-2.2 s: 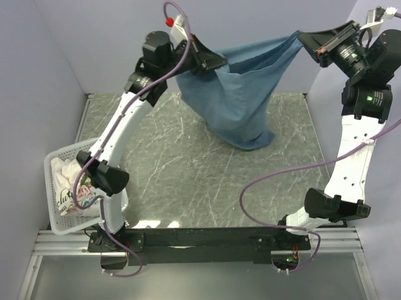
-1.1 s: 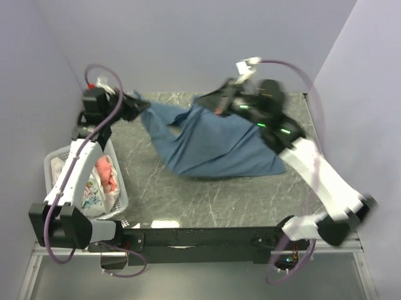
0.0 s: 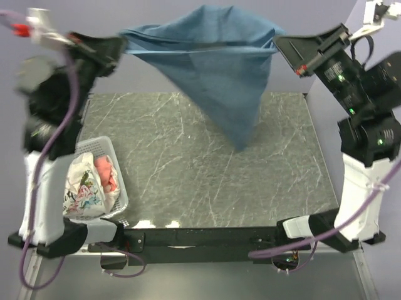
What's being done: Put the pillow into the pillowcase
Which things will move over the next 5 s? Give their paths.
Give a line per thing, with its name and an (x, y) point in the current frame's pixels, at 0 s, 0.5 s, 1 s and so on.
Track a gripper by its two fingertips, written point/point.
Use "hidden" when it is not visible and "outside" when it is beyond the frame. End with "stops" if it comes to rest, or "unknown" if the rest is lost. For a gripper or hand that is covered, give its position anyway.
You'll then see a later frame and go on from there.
blue pillowcase: (216, 61) (190, 118) (251, 97) (224, 117) (244, 149) (267, 170) (265, 168) (260, 171) (258, 172) (246, 171) (224, 169)
robot's left gripper: (125, 36)/(125, 36) (147, 14)/(147, 14) (174, 34)/(174, 34) (157, 73)/(157, 73) (210, 147)/(210, 147) (194, 179)/(194, 179) (187, 188)/(187, 188) (170, 138)/(188, 131) (233, 140)/(248, 150) (223, 157)/(223, 157) (194, 168)/(201, 167)
robot's right gripper: (275, 35)/(275, 35) (280, 36)/(280, 36) (307, 8)/(307, 8) (229, 67)/(229, 67) (207, 182)/(207, 182) (213, 192)/(213, 192) (183, 186)/(183, 186) (204, 168)/(221, 170) (251, 175)/(266, 189) (246, 168)/(261, 178) (239, 150)/(255, 157)

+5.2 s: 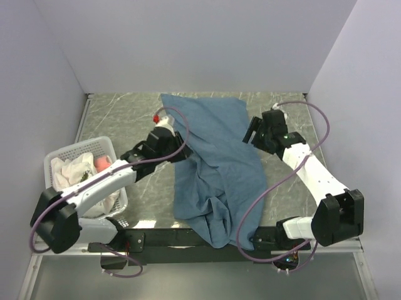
blue pillowcase: (217, 169) (216, 169) (210, 168) (203, 167) (200, 166) (204, 159) (209, 152) (211, 153) (215, 148) (221, 150) (217, 153)
robot's left gripper: (188, 153)/(192, 152) (182, 157)/(193, 154) (180, 152)/(180, 152) (162, 155)/(162, 155) (165, 157)/(165, 157) (166, 134)/(166, 134) (167, 147)/(167, 147) (180, 141)/(180, 141) (157, 130)/(157, 130) (148, 136)/(148, 136) (160, 145)/(160, 145)
robot's right gripper: (244, 140)/(260, 147) (234, 154)/(250, 158) (229, 171)/(246, 174) (249, 140)/(262, 150) (239, 146)/(244, 155) (249, 131)/(249, 131) (253, 133)/(253, 133) (248, 108)/(248, 108) (248, 109)/(248, 109) (233, 117)/(233, 117) (252, 120)/(252, 120)

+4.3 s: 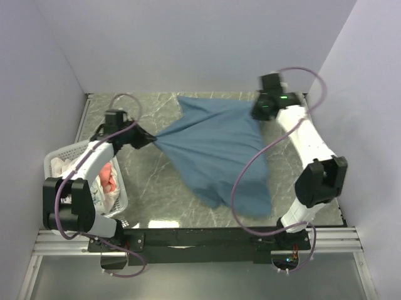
blue pillowcase: (222, 149) (218, 152) (214, 155) (210, 157) (212, 148) (211, 140) (205, 150) stops
robot's left gripper: (155, 139)/(155, 139) (167, 148)/(167, 148) (166, 154)/(179, 147) (169, 197)/(187, 193) (190, 185)/(190, 185) (170, 134)/(170, 134) (168, 177)/(183, 175) (158, 191)/(169, 185) (142, 166)/(156, 156) (149, 180)/(163, 173) (172, 190)/(188, 187)
robot's right gripper: (253, 117)/(253, 117) (264, 118)/(264, 118) (246, 137)/(260, 142) (232, 169)/(245, 171) (236, 143)/(236, 143) (238, 126)/(238, 126) (234, 153)/(248, 155) (201, 200)/(216, 192) (175, 208)/(181, 204) (200, 165)/(200, 165) (204, 150)/(204, 150)

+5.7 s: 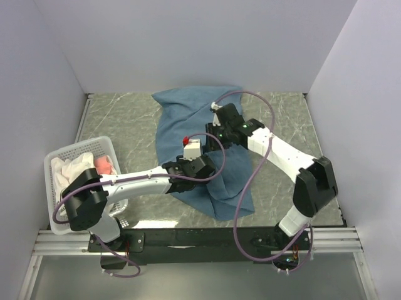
blue pillowcase: (204, 150) (204, 150) (204, 150) (204, 150) (204, 150) (203, 151) (202, 153) (202, 153) (209, 140) (216, 128) (211, 110)
robot's left gripper: (190, 173)/(204, 173) (192, 170)/(201, 169) (190, 170)/(202, 169) (195, 173)/(209, 173) (196, 171)/(207, 172) (176, 182)/(176, 182) (148, 196)/(148, 196) (147, 194)/(147, 194) (147, 193)/(147, 193) (126, 129)/(126, 129) (92, 37)/(92, 37)
robot's right gripper: (206, 150)/(213, 149) (210, 183)/(225, 179) (221, 175)/(221, 175) (226, 165)/(226, 165) (226, 165)/(226, 165) (231, 171)/(231, 171) (236, 194)/(250, 199) (246, 202)/(254, 206) (246, 206)/(246, 206) (283, 127)/(283, 127) (319, 53)/(319, 53)

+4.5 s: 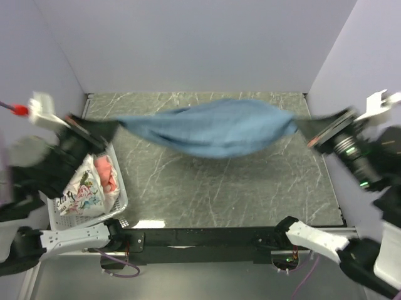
blue pillowcase: (216, 127) (210, 109) (204, 90) (205, 68) (198, 150) (192, 151) (189, 138) (188, 132) (190, 147) (190, 159) (190, 159)
robot's left gripper: (122, 119)/(122, 119) (94, 34)/(94, 34) outside outside (110, 101)/(110, 101) (144, 151)/(144, 151) (133, 105)/(133, 105) (126, 145)/(127, 144) (127, 179)/(130, 175) (125, 167)/(133, 158) (159, 169)/(177, 163)
robot's right gripper: (291, 116)/(291, 116) (318, 49)/(318, 49) (294, 2)/(294, 2) (318, 19)/(318, 19) (278, 124)/(278, 124) (256, 158)/(256, 158) (256, 120)/(256, 120) (257, 161)/(257, 161) (263, 184)/(270, 192) (256, 173)/(269, 185) (244, 162)/(260, 171)

